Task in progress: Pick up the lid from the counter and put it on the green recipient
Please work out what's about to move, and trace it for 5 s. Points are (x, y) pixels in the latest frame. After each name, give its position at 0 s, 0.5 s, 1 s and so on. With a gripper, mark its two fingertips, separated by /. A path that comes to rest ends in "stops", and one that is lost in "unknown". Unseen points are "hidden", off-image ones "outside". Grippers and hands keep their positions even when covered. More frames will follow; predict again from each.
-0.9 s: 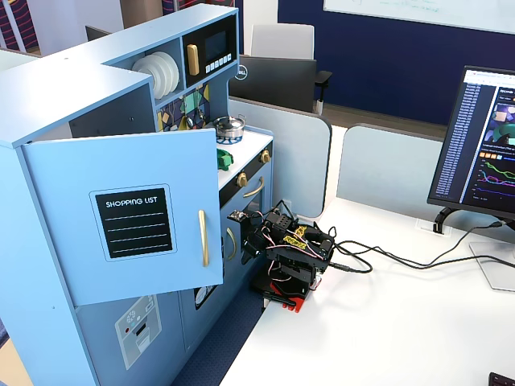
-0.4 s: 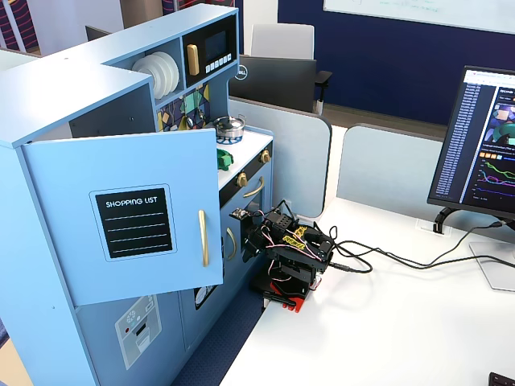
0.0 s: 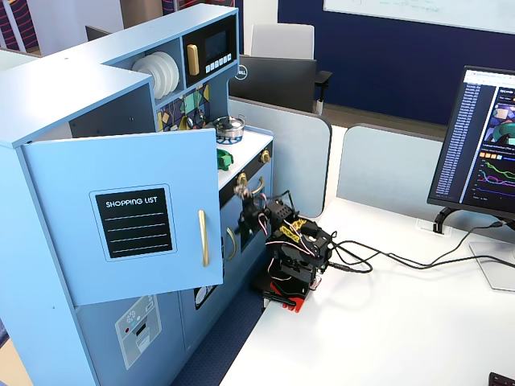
green toy pan: (212, 154) (212, 154) (212, 154) (210, 150) (207, 147) (203, 142) (191, 131) (181, 133) hidden hidden hidden
black robot gripper: (235, 235)/(233, 232) (229, 181)/(227, 177) (223, 173)/(221, 169) (221, 167)/(220, 163) (218, 161)/(218, 156) (214, 153)/(215, 148) (204, 139)/(205, 133) (197, 140)/(198, 135) (193, 150)/(194, 145) (191, 157)/(193, 152) (189, 163)/(193, 154)

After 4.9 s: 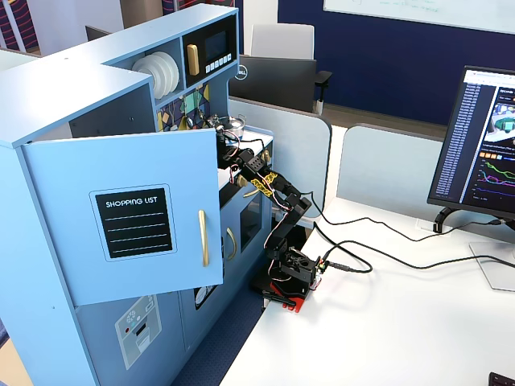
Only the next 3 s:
black robot gripper: (189, 162)/(193, 154) (187, 164)/(195, 153) (188, 160)/(196, 149) (214, 184)/(216, 173) (238, 243)/(237, 237) (245, 265)/(244, 262) (243, 264)/(242, 261)

